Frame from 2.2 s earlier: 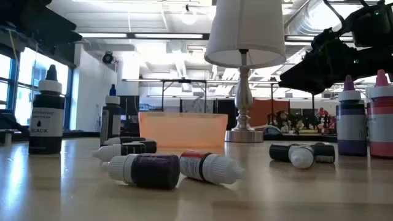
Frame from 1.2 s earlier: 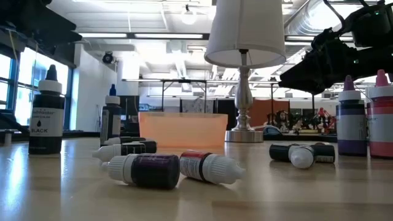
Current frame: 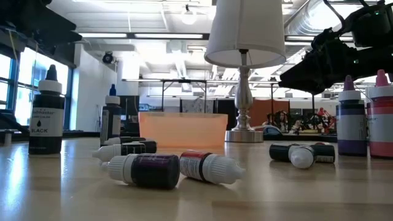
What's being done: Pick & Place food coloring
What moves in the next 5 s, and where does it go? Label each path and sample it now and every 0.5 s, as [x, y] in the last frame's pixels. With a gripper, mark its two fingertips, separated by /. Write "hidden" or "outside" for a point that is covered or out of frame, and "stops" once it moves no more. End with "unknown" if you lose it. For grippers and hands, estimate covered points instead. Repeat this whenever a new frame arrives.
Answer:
robot's left gripper: [83, 37]/[78, 28] [85, 38]/[81, 32] [85, 30]/[81, 17] [89, 16]/[83, 4] [90, 1]/outside [91, 9]/outside [92, 12]/outside [95, 5]/outside [105, 5]/outside outside outside
robot's right gripper: [279, 78]/[277, 83] [279, 78]/[277, 83] [279, 78]/[277, 83] [279, 78]/[277, 83] [279, 80]/[277, 81] [279, 79]/[277, 80] [277, 69]/[276, 72] [273, 46]/[268, 54] [314, 32]/[301, 45] [358, 92]/[342, 97] [353, 100]/[337, 103]

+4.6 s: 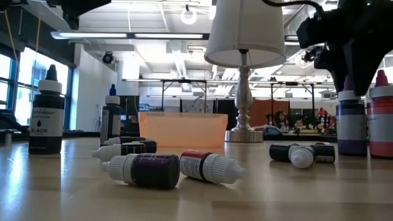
large purple food coloring bottle: [351, 120] [349, 120] [302, 110] [221, 49] [211, 75] [223, 114] [240, 114] [250, 120] stops
orange plastic tub: [183, 130] [183, 130] [183, 130] [183, 130] [183, 130] [188, 130] [208, 130] [214, 131] stops
robot's right gripper: [359, 98]/[343, 102] [353, 100]/[338, 102] [314, 93]/[308, 95] [217, 22]/[219, 24] [216, 83]/[217, 81] [231, 97]/[231, 98] [244, 95]/[242, 95] [251, 104]/[248, 104] [251, 93]/[244, 95] [304, 36]/[296, 47] outside/[373, 68]

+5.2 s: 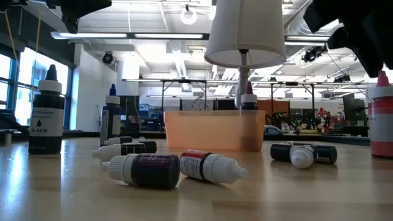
large red food coloring bottle: [384, 119] [383, 119] [382, 120] [353, 104] [281, 63] [249, 70] [245, 107] [238, 140] [233, 141] stops
orange plastic tub: [214, 131] [214, 131] [214, 131] [214, 131] [214, 131] [216, 131] [220, 131] stops
robot's right gripper: outside/[378, 77] outside/[384, 101] [391, 101]/[378, 105] [374, 100]/[367, 103] [271, 32]/[270, 37] [255, 75]/[254, 77] [264, 99]/[261, 100] [262, 98]/[259, 100] [228, 68]/[227, 71] [210, 118]/[209, 117] [201, 135]/[202, 134]

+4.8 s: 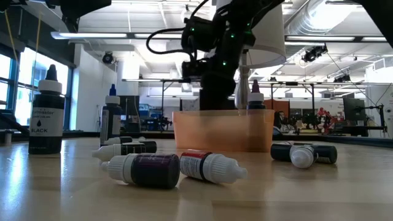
large red food coloring bottle: [233, 141] [233, 140] [232, 140] [233, 139] [228, 122] [226, 107] [236, 103] [247, 99] [257, 99] [263, 119] [263, 122]
robot's right gripper: [202, 126]/[202, 126] [208, 136]/[208, 135] [222, 127]/[217, 128] [214, 142]/[209, 140] [219, 146]/[216, 144] [191, 81]/[190, 81] [201, 44]/[201, 46] [233, 70]/[235, 72] [245, 88]/[248, 89] [249, 98]/[253, 100] [242, 70]/[246, 73]

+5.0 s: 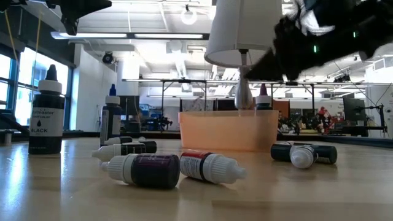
large blue food coloring bottle: [111, 119] [111, 119] [111, 119] [111, 119] [111, 119] [111, 119] [131, 77] [175, 47] [230, 71] [248, 78] [256, 80]
robot's left gripper: [112, 1]/outside [113, 10]/outside [115, 47]/[116, 41] [120, 88]/[125, 85] [118, 98]/[123, 95] [116, 101]/[120, 99] [125, 82]/[128, 81] [176, 18]/[179, 13] [240, 45]/[245, 39] [254, 59]/[260, 53] [255, 61]/[260, 55]
robot's right gripper: [242, 70]/[246, 73] [228, 20]/[227, 26] [225, 23]/[224, 28] [226, 27]/[225, 31] [228, 32]/[227, 36] [229, 35]/[228, 39] [251, 27]/[249, 31] [282, 36]/[280, 41] [285, 43]/[283, 49] [289, 49]/[287, 55] [289, 49]/[287, 55]

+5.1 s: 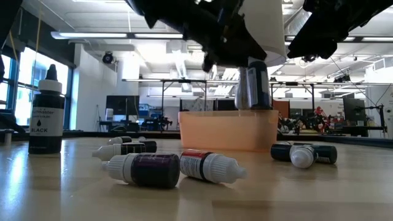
large blue food coloring bottle: [258, 80] [258, 90] [259, 105] [258, 119] stops
robot's left gripper: [260, 66]/[265, 60] [261, 77]/[266, 73] [259, 81]/[264, 76] [258, 82]/[265, 76] [243, 52]/[245, 47] outside [88, 14]/[87, 14] [86, 43]/[86, 43] [99, 42]/[99, 40] [88, 69]/[79, 61] [88, 67]/[79, 58]
robot's right gripper: [289, 49]/[287, 55] [289, 50]/[288, 56] [290, 50]/[288, 56] [290, 50]/[288, 56] [290, 50]/[288, 56] [294, 58]/[293, 63] [287, 51]/[286, 59] [288, 42]/[285, 52] [285, 36]/[281, 45] [282, 28]/[278, 37] [282, 28]/[278, 37]

